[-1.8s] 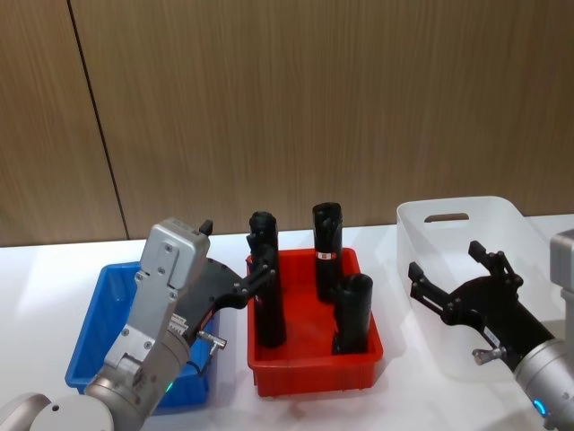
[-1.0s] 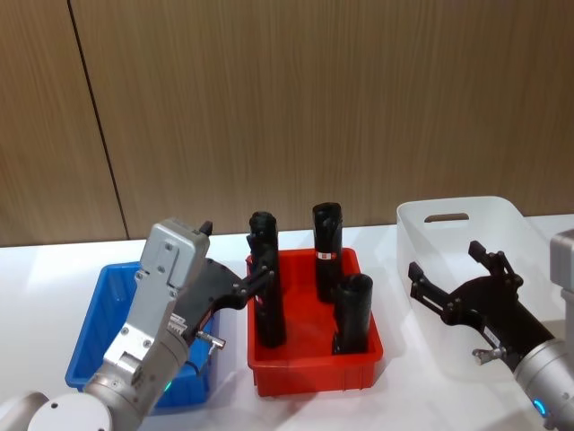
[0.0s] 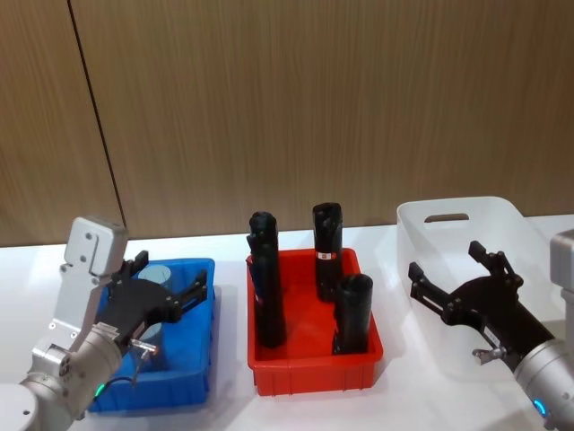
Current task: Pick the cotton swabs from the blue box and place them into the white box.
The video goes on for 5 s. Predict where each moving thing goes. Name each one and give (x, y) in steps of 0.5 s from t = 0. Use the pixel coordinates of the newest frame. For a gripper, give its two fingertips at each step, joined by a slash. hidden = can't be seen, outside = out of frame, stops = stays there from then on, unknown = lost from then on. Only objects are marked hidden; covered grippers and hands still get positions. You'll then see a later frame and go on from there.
cotton swab jar with blue lid: (146, 344) (146, 344) (146, 344) (146, 344) (146, 344) (146, 344) (146, 344) (149, 343) (148, 334) (164, 306) (194, 296)
robot's left gripper: (143, 262)/(198, 279) (129, 296)/(184, 307) (105, 325)/(161, 331) (90, 339)/(145, 343) (100, 337)/(153, 341) (106, 337)/(156, 343) (115, 335)/(163, 343) (129, 335)/(161, 341) (128, 322)/(160, 329) (141, 290)/(174, 302) (172, 273)/(203, 291)

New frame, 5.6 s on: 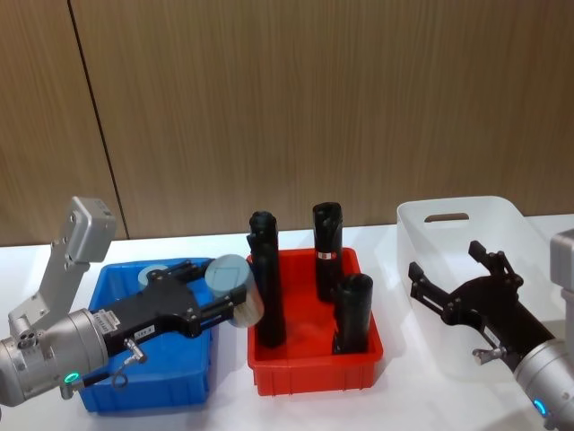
cotton swab jar with blue lid: (234, 290) (248, 301) (258, 310) (258, 312) stops
robot's left gripper: (214, 270)/(239, 294) (238, 277)/(257, 306) (241, 285)/(258, 316) stops
robot's right gripper: (412, 265)/(470, 244) (412, 265)/(470, 244) (412, 265)/(470, 244) (405, 270)/(461, 246) (387, 287)/(436, 255) (363, 303)/(406, 265) (335, 328)/(373, 284) (311, 346)/(346, 299) (286, 357)/(320, 308) (267, 353)/(301, 303) (245, 357)/(279, 305)

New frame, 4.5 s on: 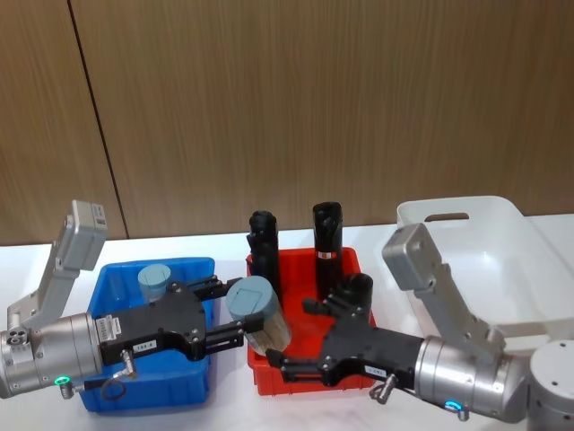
cotton swab jar with blue lid: (258, 315) (258, 315) (255, 318) (255, 318) (257, 316) (270, 310) (283, 303) (351, 263) (429, 214) (463, 214) (489, 224)
robot's right gripper: (267, 353)/(301, 303) (245, 357)/(279, 305) (229, 358)/(263, 306) (227, 351)/(262, 300) (234, 340)/(256, 307) (237, 339)/(260, 307) (260, 325)/(283, 295) (328, 280)/(353, 255) (402, 229)/(430, 210) (450, 219)/(479, 204) (468, 230)/(497, 217)

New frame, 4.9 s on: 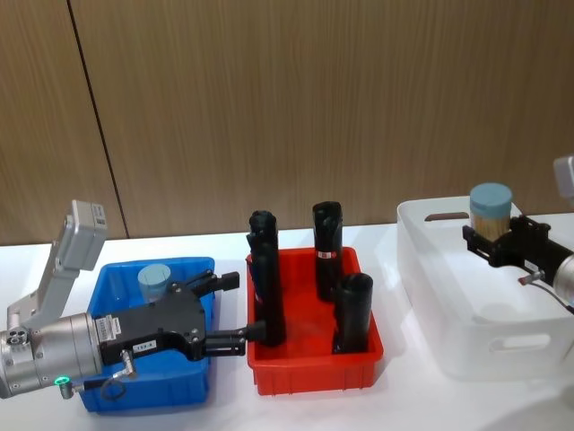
cotton swab jar with blue lid: (491, 214) (481, 263) (472, 313) (468, 324) (467, 324) (467, 324) (467, 324) hidden hidden hidden hidden
robot's left gripper: (236, 282)/(261, 329) (236, 282)/(261, 329) (236, 282)/(261, 329) (236, 282)/(261, 329) (239, 277)/(270, 321) (239, 267)/(277, 308) (235, 257)/(279, 294) (227, 246)/(277, 279) (215, 235)/(270, 264) (207, 229)/(266, 256) (207, 229)/(265, 256)
robot's right gripper: (465, 227)/(495, 215) (466, 237)/(510, 219) (468, 238)/(513, 219) (468, 238)/(514, 219) (453, 245)/(500, 225) (433, 255)/(483, 234) (418, 262)/(472, 241) (412, 265)/(470, 244) stops

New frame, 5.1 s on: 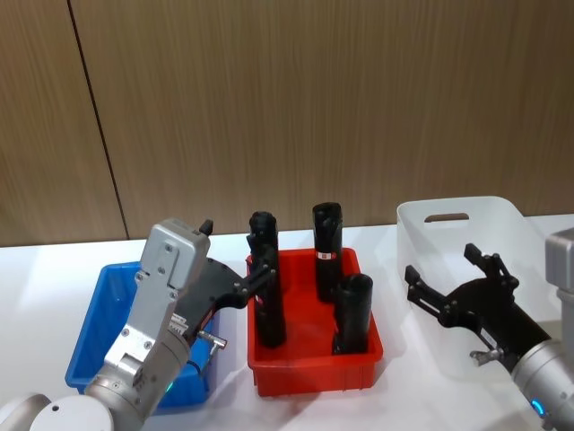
black garbage bag roll: (352, 314) (352, 314) (352, 314) (352, 314) (352, 314) (352, 314) (353, 312) (360, 292) (370, 260) (396, 243) (433, 237)
robot's right gripper: (408, 269)/(464, 248) (380, 289)/(430, 263) (347, 304)/(391, 275) (339, 299)/(382, 270) (339, 300)/(381, 271) (336, 302)/(378, 274) (336, 297)/(365, 278) (334, 286)/(355, 272) (351, 235)/(370, 224) (415, 175)/(434, 167) (462, 162)/(482, 155)

